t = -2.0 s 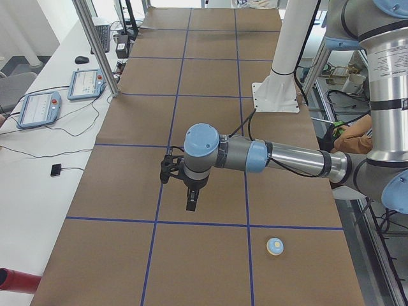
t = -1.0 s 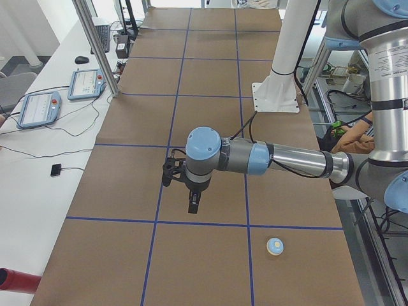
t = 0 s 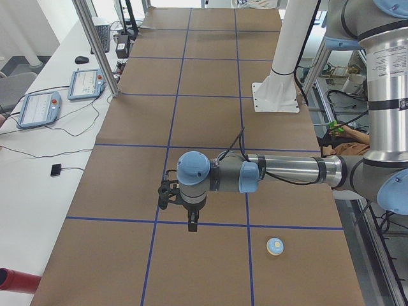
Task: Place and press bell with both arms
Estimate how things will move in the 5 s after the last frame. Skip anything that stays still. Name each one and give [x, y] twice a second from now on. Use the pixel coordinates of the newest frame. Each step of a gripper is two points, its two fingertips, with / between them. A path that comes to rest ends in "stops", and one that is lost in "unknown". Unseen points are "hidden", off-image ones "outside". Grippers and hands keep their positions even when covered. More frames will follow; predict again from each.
robot's left gripper: [193, 226]/[195, 202] [206, 227]/[207, 203] [235, 238]/[236, 216] [253, 247]/[254, 225] [261, 254]/[264, 232] [265, 254]/[269, 233] [268, 255]/[272, 234] [270, 255]/[274, 234] [271, 255]/[275, 234] [272, 256]/[276, 235] [273, 256]/[277, 237]

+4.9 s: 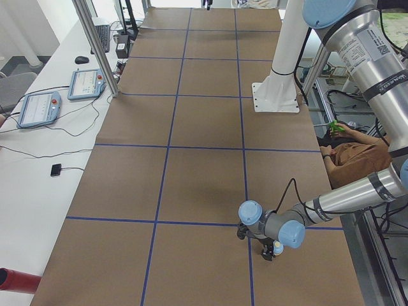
small blue and white bell: [275, 246] hidden hidden hidden hidden hidden [194, 94] [196, 91] stops
robot's left gripper: [273, 256]/[277, 236] [273, 252]/[276, 237] [273, 228]/[276, 214] [257, 195]/[260, 182] [225, 157]/[227, 145] [197, 119]/[199, 109] [192, 98]/[194, 90] [194, 95]/[195, 88] [197, 96]/[198, 89] stops

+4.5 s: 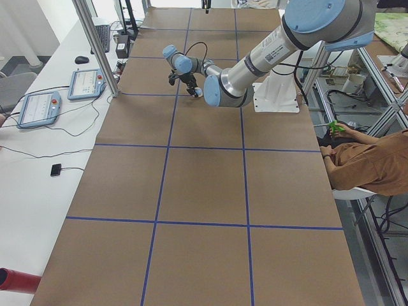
robot's left gripper: [197, 97]/[198, 90] [197, 98]/[198, 90] [194, 95]/[195, 86] [186, 97]/[187, 85] [184, 116]/[185, 102] [182, 124]/[184, 109] [182, 126]/[184, 111] [182, 126]/[184, 112] [182, 125]/[184, 110] [182, 125]/[184, 110] [180, 128]/[183, 113]
robot's right gripper: [208, 14]/[204, 9] [208, 15]/[204, 10] [204, 17]/[200, 13] [191, 32]/[190, 27] [193, 60]/[193, 56] [195, 81]/[195, 81] [196, 88]/[196, 88] [197, 90]/[197, 90] [197, 91]/[197, 91] [196, 89]/[196, 89] [195, 65]/[195, 65]

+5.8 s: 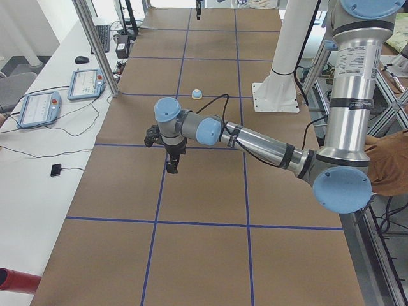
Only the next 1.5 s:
robot's left gripper: [175, 171]/[183, 154] [179, 194]/[188, 175] [181, 200]/[189, 180] [180, 217]/[188, 195]
robot's right gripper: [199, 21]/[199, 18] [206, 10]/[205, 6] stops

